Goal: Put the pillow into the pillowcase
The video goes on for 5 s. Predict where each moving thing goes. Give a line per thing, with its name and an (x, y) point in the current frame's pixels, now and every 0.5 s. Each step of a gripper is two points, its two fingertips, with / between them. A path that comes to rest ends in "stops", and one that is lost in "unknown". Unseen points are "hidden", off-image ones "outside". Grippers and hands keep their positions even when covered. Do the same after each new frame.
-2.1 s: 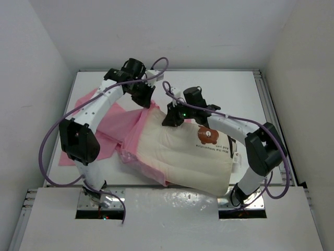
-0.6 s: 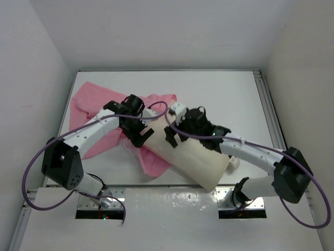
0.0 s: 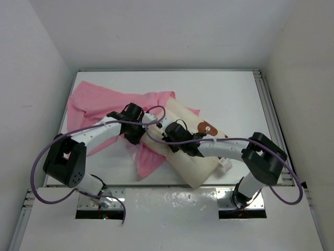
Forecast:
cream pillow with bear print: (185, 141) (189, 126) (190, 127) (189, 129) (186, 134) (187, 134) (185, 130) (180, 132) (179, 135) stops
pink satin pillowcase: (120, 122) (116, 117) (114, 126) (111, 132) (108, 136) (114, 130) (136, 111) (156, 98) (160, 99) stops
robot's left gripper: (138, 142)/(138, 142) (153, 131)/(153, 131) (143, 112)/(152, 126) (155, 86)/(168, 95) (152, 97)/(154, 98) (159, 90)/(159, 90) (189, 80)/(189, 80) (190, 105)/(190, 105) (156, 93)/(162, 100) (127, 128)/(142, 134) (133, 134)/(143, 136)
robot's right gripper: (171, 143)/(171, 143) (166, 115)/(166, 115) (176, 106)/(188, 107) (178, 100)/(190, 99) (173, 114)/(180, 114) (175, 113)/(175, 113) (181, 93)/(181, 94) (193, 97)/(193, 97) (198, 119)/(199, 119) (210, 111)/(223, 119) (207, 118)/(209, 119)

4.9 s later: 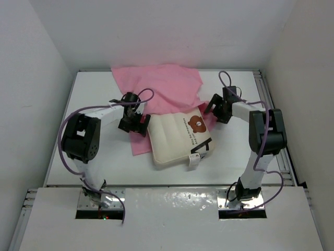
cream pillow with bear print: (180, 135) (175, 127) (172, 76) (177, 37) (183, 34) (179, 43) (173, 55) hidden hidden hidden hidden
pink satin pillowcase: (162, 99) (164, 94) (166, 80) (162, 74) (161, 87) (168, 94) (173, 80) (165, 58) (159, 65) (161, 57) (119, 81)
robot's left gripper: (129, 132)/(144, 135) (137, 134)/(137, 134) (129, 83)/(129, 83) (106, 24)/(106, 24) (104, 16)/(104, 16) (100, 1)/(100, 1) (123, 35)/(123, 35) outside outside (92, 9)/(92, 9) outside
robot's right gripper: (205, 113)/(216, 120) (209, 119)/(209, 119) (209, 92)/(209, 92) (232, 34)/(232, 34) (230, 36)/(230, 36) (241, 23)/(241, 23) (224, 32)/(224, 32) (246, 1)/(246, 1) (248, 16)/(248, 16) (223, 20)/(223, 20) (315, 19)/(315, 19)

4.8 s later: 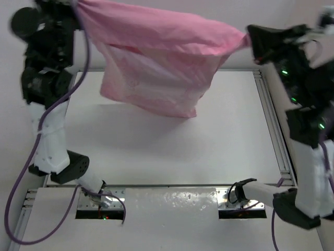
pink satin pillowcase: (159, 55) (70, 112) (98, 116) (138, 112) (145, 113) (147, 113) (153, 113) (156, 113) (164, 117) (168, 119) (168, 119)
robot's left gripper: outside outside (130, 22)/(130, 22) (173, 51)/(189, 61) (57, 95)/(77, 93) (61, 132)/(79, 128) (70, 119)/(87, 116) (77, 151)/(93, 148) (85, 143)/(85, 143) (83, 139)/(88, 139) (95, 96)/(107, 98)
robot's right gripper: (251, 23)/(251, 23) (274, 22)/(274, 22) (193, 71)/(193, 71) (207, 71)/(224, 75) (202, 122)/(218, 127) (214, 137)/(214, 137) (224, 123)/(235, 133) (216, 143)/(227, 153) (230, 146)/(230, 146) (234, 137)/(243, 152) (224, 87)/(235, 95)

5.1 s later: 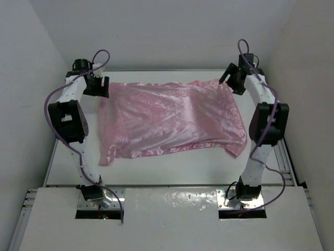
robot's left gripper: (96, 95)/(107, 97) (108, 93)/(112, 94) (107, 84)/(109, 84) (101, 79)/(110, 80) (88, 75)/(103, 75) (104, 105)/(118, 106) (108, 107)/(121, 109) (109, 103)/(122, 104) (108, 102)/(121, 103) (92, 96)/(107, 96) (59, 100)/(78, 97)
robot's right gripper: (222, 83)/(234, 91) (223, 86)/(223, 86) (234, 86)/(234, 86) (237, 83)/(241, 87) (235, 118)/(246, 128) (225, 146)/(231, 158) (228, 146)/(230, 152) (237, 155)/(237, 155) (236, 133)/(244, 149) (234, 124)/(240, 132) (243, 109)/(258, 120)

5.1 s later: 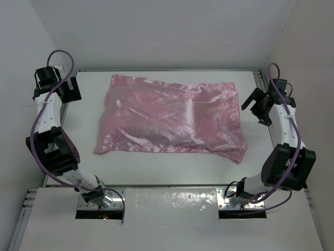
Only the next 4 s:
robot's left gripper: (59, 101)/(77, 98) (58, 105)/(77, 101) (68, 113)/(85, 112) (93, 151)/(107, 154) (103, 146)/(103, 146) (93, 147)/(100, 150) (71, 110)/(89, 113) (61, 106)/(80, 103) (61, 108)/(80, 105)
robot's right gripper: (244, 109)/(259, 121) (244, 116)/(260, 127) (242, 118)/(257, 129) (230, 130)/(244, 140) (237, 144)/(244, 150) (243, 144)/(245, 146) (243, 126)/(258, 138) stops

